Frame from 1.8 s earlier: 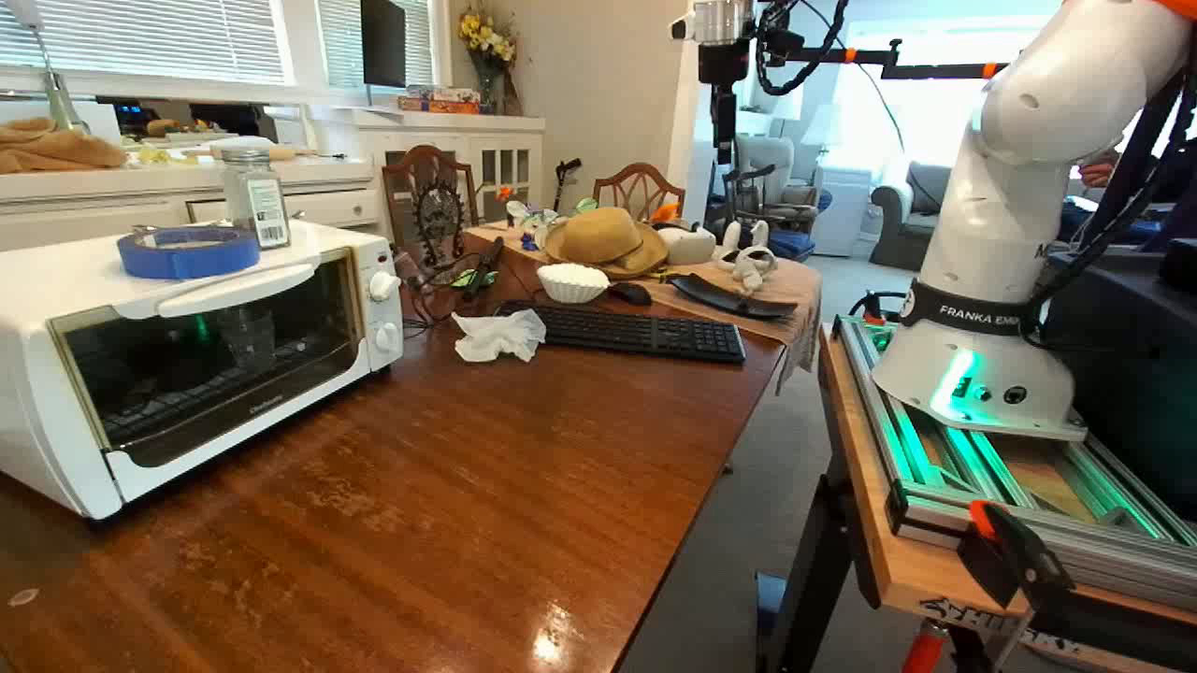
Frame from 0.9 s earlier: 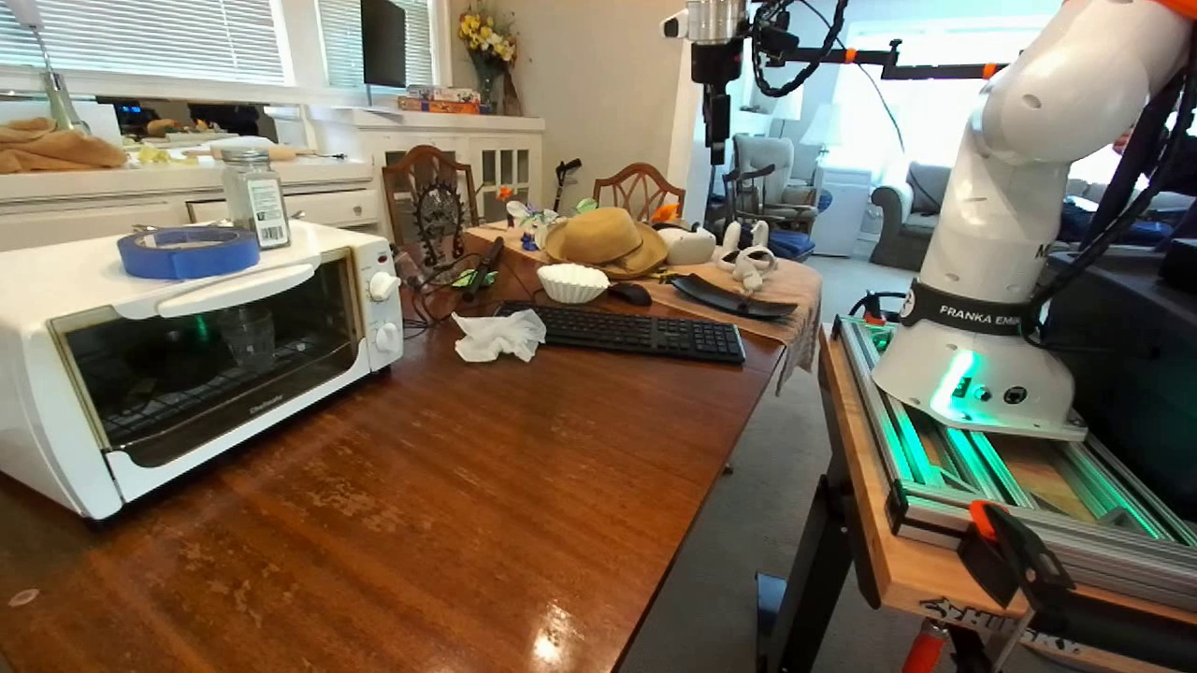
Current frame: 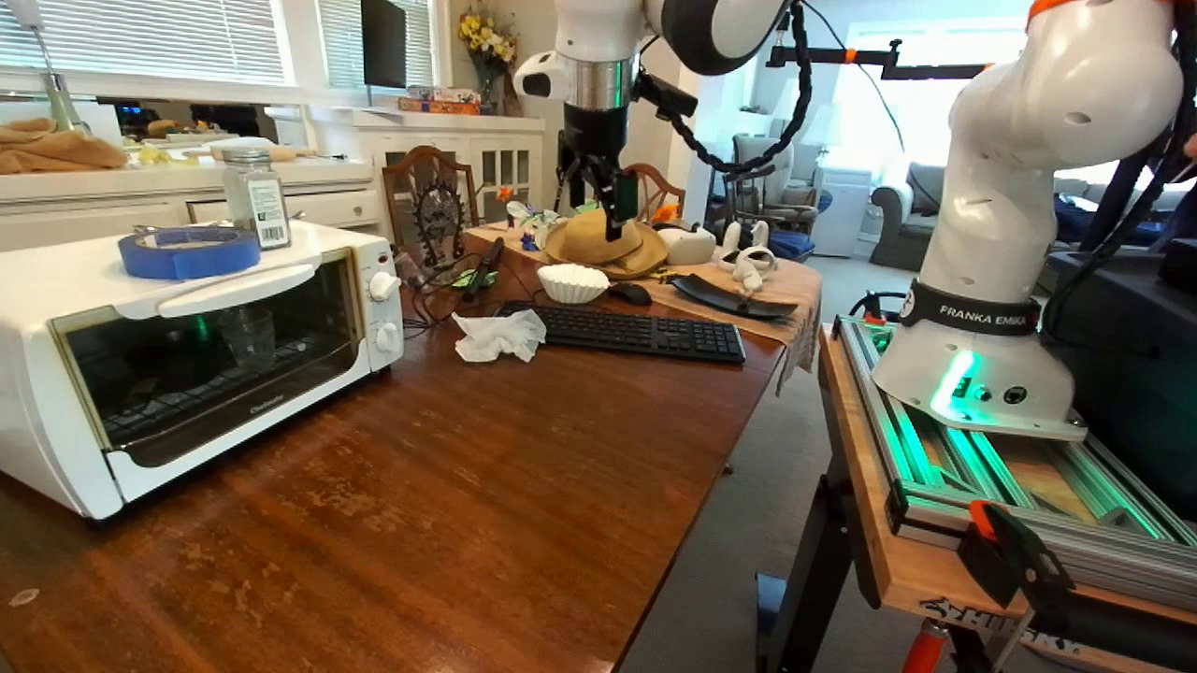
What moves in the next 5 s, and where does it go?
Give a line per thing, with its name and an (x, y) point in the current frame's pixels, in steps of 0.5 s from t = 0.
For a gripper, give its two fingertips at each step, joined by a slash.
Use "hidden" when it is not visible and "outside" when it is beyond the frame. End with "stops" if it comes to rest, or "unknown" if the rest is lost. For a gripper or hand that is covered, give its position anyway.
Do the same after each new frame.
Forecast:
gripper: (578, 205)/(612, 236) (533, 241)/(581, 271) (527, 245)/(574, 274) (534, 251)/(575, 296) (516, 263)/(558, 311) (509, 266)/(551, 313) (455, 231)/(504, 278) (433, 246)/(486, 289) (445, 241)/(494, 284) (434, 242)/(482, 285) (424, 247)/(471, 289)

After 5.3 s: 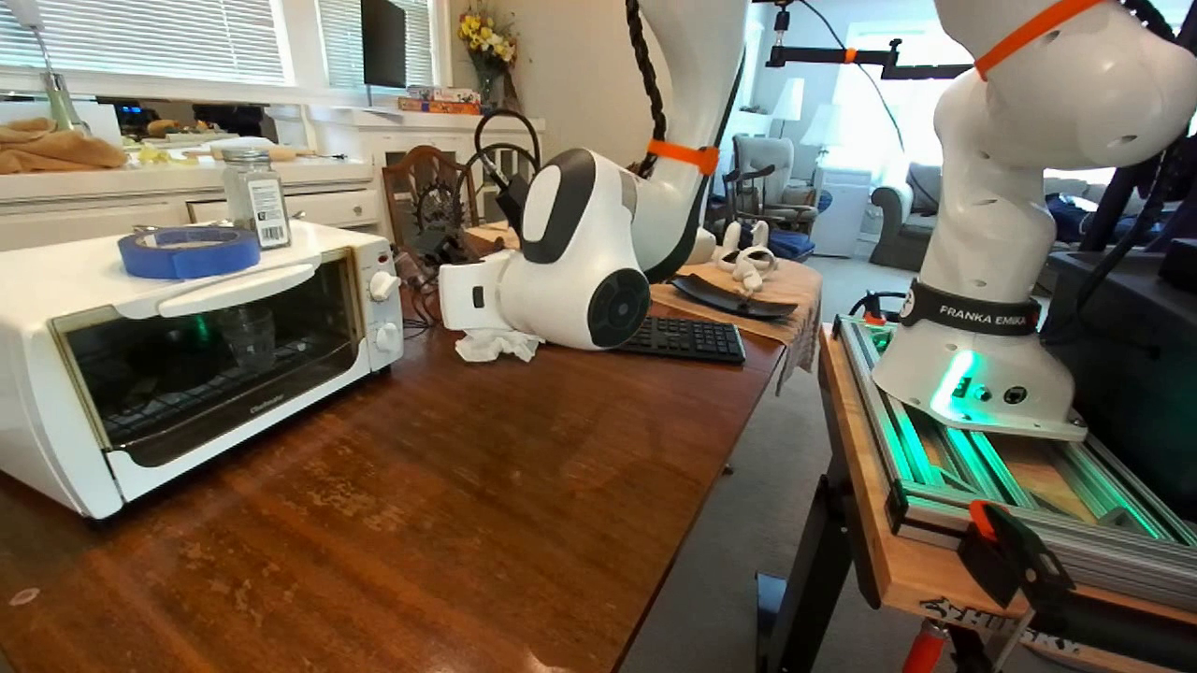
blue tape roll: (189, 250) (189, 250) (189, 250) (189, 250) (189, 250) (193, 250) (201, 250) (231, 249) (237, 249) (244, 249) (249, 249)
glass spice jar: (254, 198) (254, 198) (254, 198) (254, 198) (254, 198) (258, 198) (267, 200) (290, 198) (295, 198) stops
gripper: (421, 254)/(466, 295) (406, 260)/(443, 292) (382, 271)/(411, 296) (382, 280)/(396, 292) (383, 281)/(390, 287) (388, 282)/(393, 290) (395, 283)/(397, 293) (414, 279)/(414, 288) (423, 277)/(422, 286) (423, 278)/(421, 287) (429, 268)/(421, 294)

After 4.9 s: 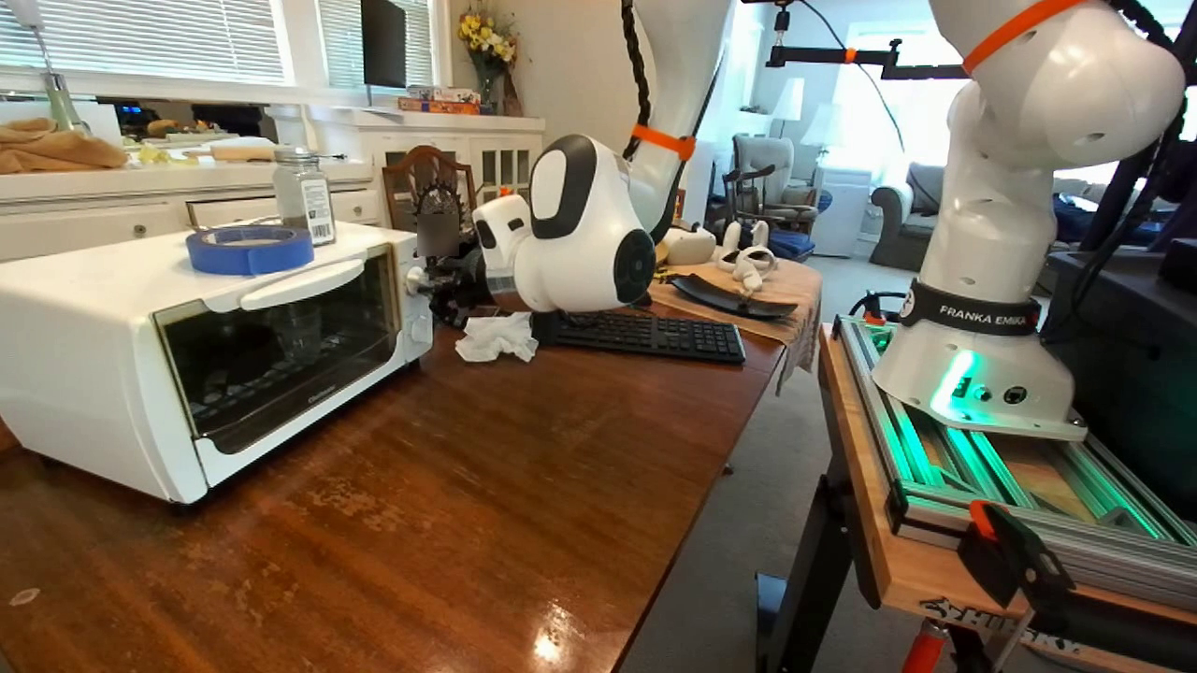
gripper: (426, 273)/(421, 291) (425, 267)/(412, 319) (410, 310)/(418, 383) (393, 299)/(422, 369) (352, 230)/(380, 301) (342, 233)/(359, 275) (316, 255)/(334, 296) (294, 268)/(305, 293) (283, 258)/(308, 312) (289, 235)/(323, 316) (315, 241)/(338, 297)

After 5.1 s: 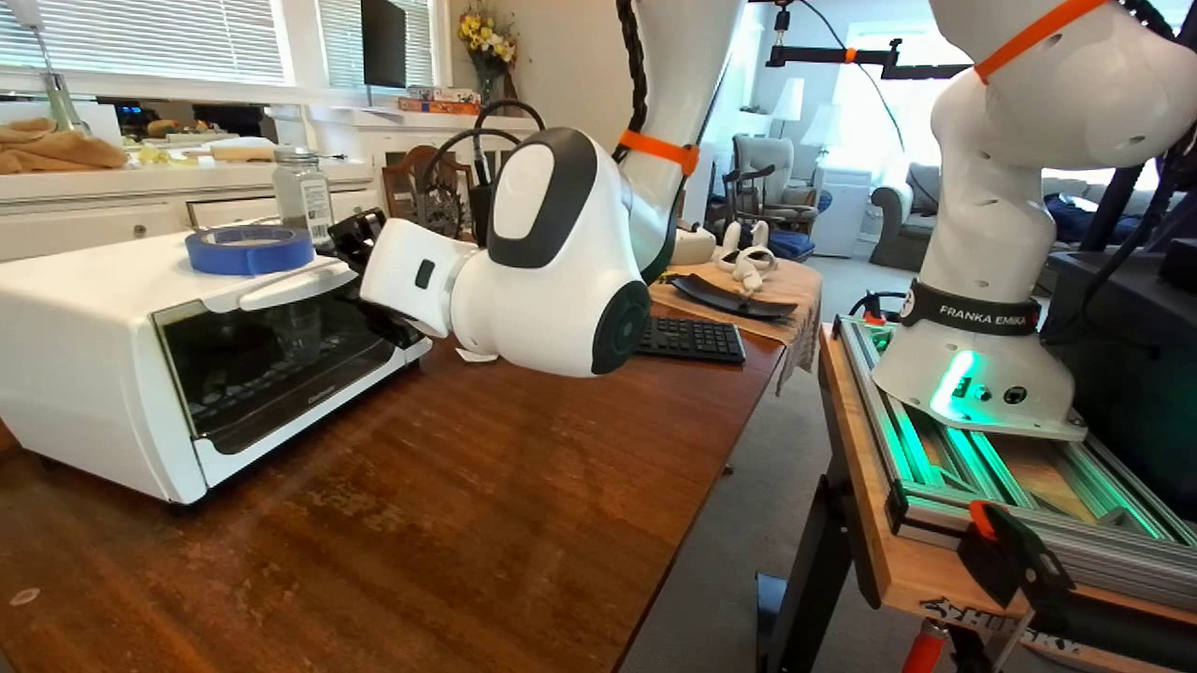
gripper: (320, 248)/(338, 291) (328, 263)/(336, 282) (334, 267)/(342, 286) (345, 277)/(352, 297) (357, 290)/(365, 313) (361, 297)/(374, 340) (366, 380)/(381, 420) (436, 404)/(469, 456) (422, 377)/(463, 427) (374, 316)/(418, 373) (344, 265)/(390, 334)

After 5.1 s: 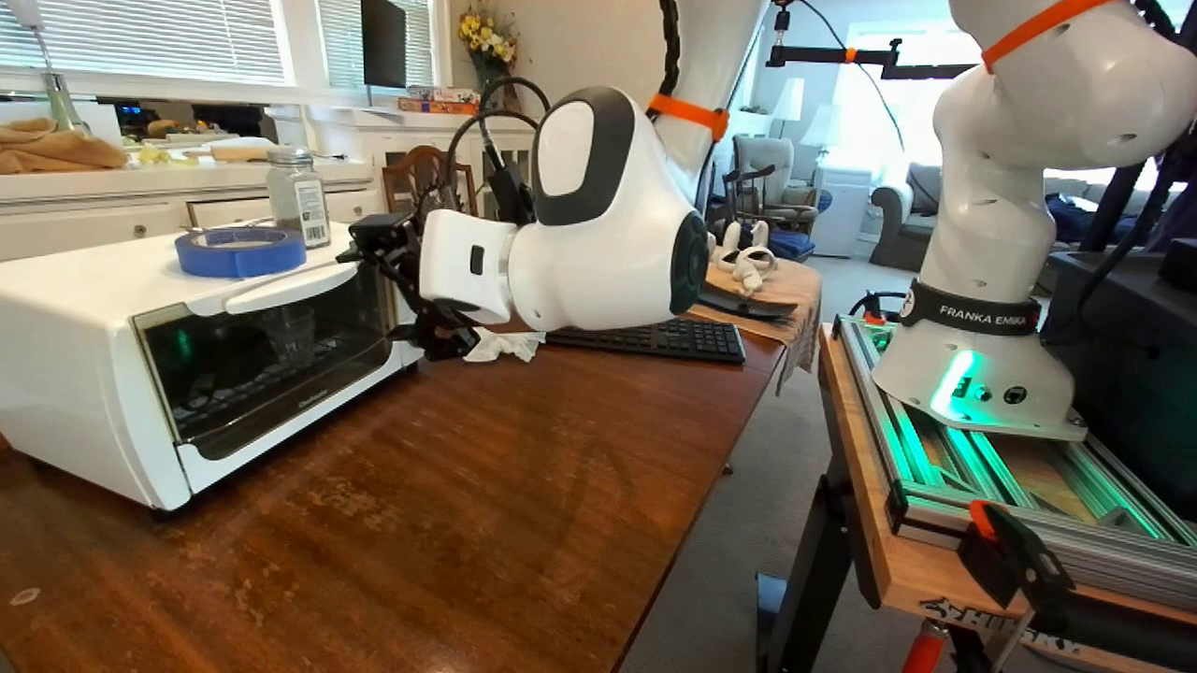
gripper: (341, 259)/(387, 330) (332, 244)/(375, 315) (297, 252)/(340, 328) (290, 254)/(333, 332) (286, 263)/(329, 342) (282, 271)/(322, 350) (274, 276)/(313, 353) (247, 306)/(284, 388) (239, 379)/(275, 465) (258, 420)/(315, 504) (204, 432)/(304, 520)

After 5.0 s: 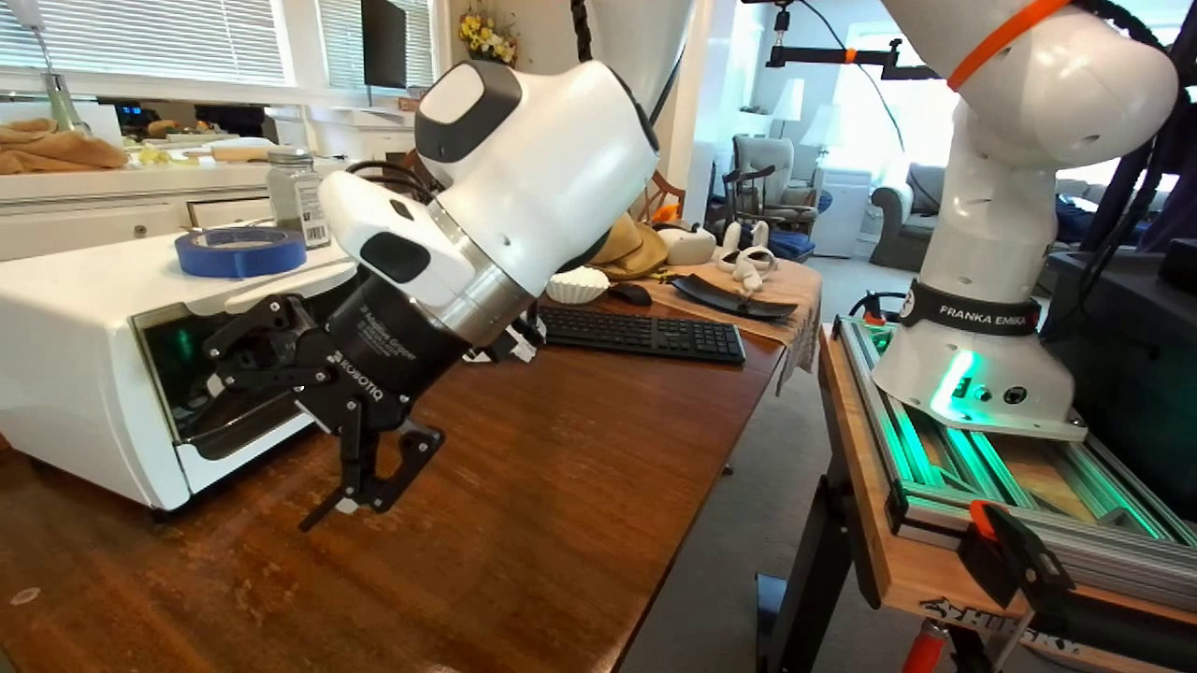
gripper: (204, 432)/(304, 520) (280, 380)/(370, 440) (316, 350)/(397, 399) (314, 341)/(393, 391) (267, 320)/(352, 383) (257, 278)/(340, 354) (300, 274)/(376, 352) (301, 271)/(376, 349) (314, 262)/(379, 338) (327, 258)/(388, 331) (310, 253)/(371, 327)

